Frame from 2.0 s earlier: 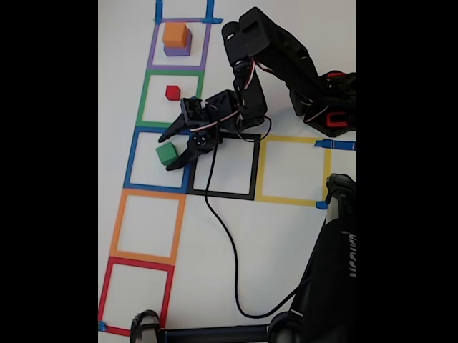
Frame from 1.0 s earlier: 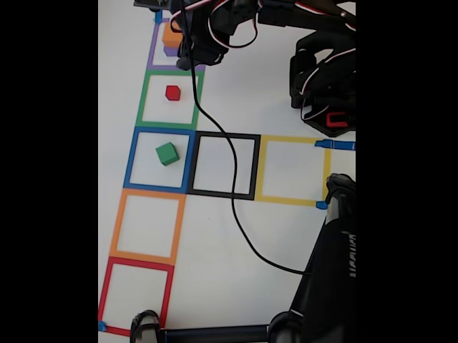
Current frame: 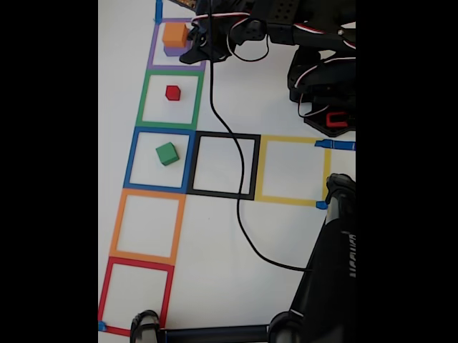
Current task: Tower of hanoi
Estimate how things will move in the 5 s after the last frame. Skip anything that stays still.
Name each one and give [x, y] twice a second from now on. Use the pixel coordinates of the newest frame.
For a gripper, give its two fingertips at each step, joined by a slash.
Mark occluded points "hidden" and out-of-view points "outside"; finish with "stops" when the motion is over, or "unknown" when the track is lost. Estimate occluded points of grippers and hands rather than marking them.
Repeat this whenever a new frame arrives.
small red cube: [172, 93] [172, 93] [172, 93] [172, 93] [172, 93] [172, 92] [172, 90] [162, 83] [157, 61] [160, 63] [173, 86]
black robot gripper: [188, 38]/[180, 59] [177, 54]/[172, 90] [176, 60]/[170, 99] [178, 69]/[173, 105] [172, 79]/[169, 114] [171, 82]/[167, 106] [170, 84]/[167, 99] [160, 77]/[157, 92] [156, 55]/[152, 72] [160, 57]/[157, 76] [170, 79]/[172, 98]

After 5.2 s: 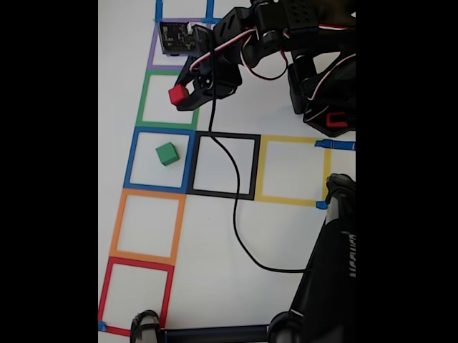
small red cube: [178, 95] [163, 124] [165, 138] [162, 144] [165, 149] stops
black robot gripper: [175, 88]/[177, 107] [160, 117]/[162, 134] [161, 131]/[163, 149] [157, 136]/[160, 154] [160, 142]/[164, 159] [158, 143]/[162, 161] [158, 142]/[162, 162] [143, 138]/[149, 159] [130, 134]/[135, 156] outside outside

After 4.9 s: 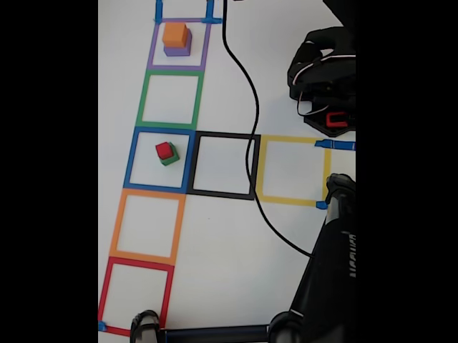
black robot gripper: outside [206, 0]/[191, 10] [180, 0]/[160, 7] [188, 0]/[167, 30] [192, 1]/[170, 42] [193, 8]/[171, 49] [184, 13]/[164, 53] [180, 16]/[162, 52] [178, 18]/[161, 50] [179, 20]/[164, 46] [178, 20]/[165, 44]

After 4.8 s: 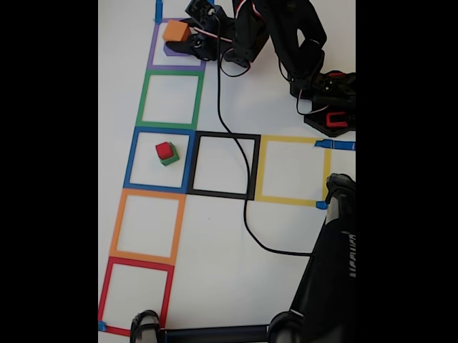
orange cube: [176, 32] [172, 31] [168, 27] [160, 12] [172, 10] [180, 38] [178, 63] [177, 76] [177, 88] [177, 92] [177, 92]
black robot gripper: [180, 21]/[166, 44] [176, 20]/[163, 43] [172, 16]/[159, 39] [165, 5]/[155, 25] [176, 2]/[168, 24] [182, 30]/[177, 53] [179, 54]/[175, 78] [177, 66]/[173, 90] [176, 76]/[171, 101] [176, 79]/[171, 105] [173, 76]/[168, 108]

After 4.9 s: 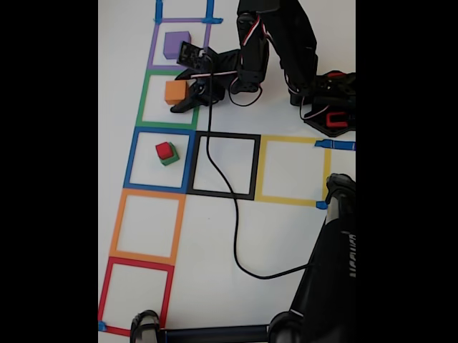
black robot gripper: [175, 79]/[170, 110] [165, 66]/[160, 99] [177, 49]/[177, 61] [219, 34]/[221, 44] [205, 61]/[208, 75] [175, 94]/[181, 124] [163, 106]/[172, 144] [162, 115]/[172, 152] [160, 125]/[170, 161] [156, 134]/[168, 171] [152, 140]/[165, 174]

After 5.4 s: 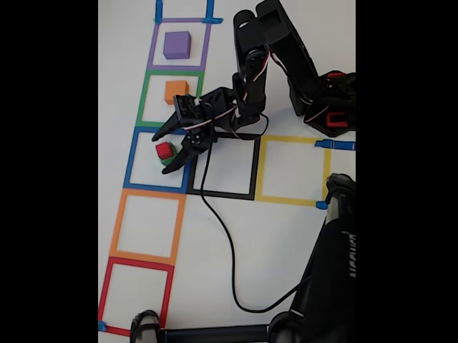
small red cube: [165, 151] [165, 151] [164, 150] [164, 149] [165, 148] [156, 140] [158, 106] [165, 54] [172, 2] [173, 12] [174, 22]
black robot gripper: [152, 140]/[162, 172] [155, 141]/[163, 168] [156, 142]/[161, 161] [156, 142]/[161, 159] [157, 142]/[162, 158] [149, 134]/[153, 150] [152, 101]/[154, 116] [163, 50]/[160, 65] [173, 0]/[167, 14] [174, 7]/[167, 21] [176, 15]/[167, 29]

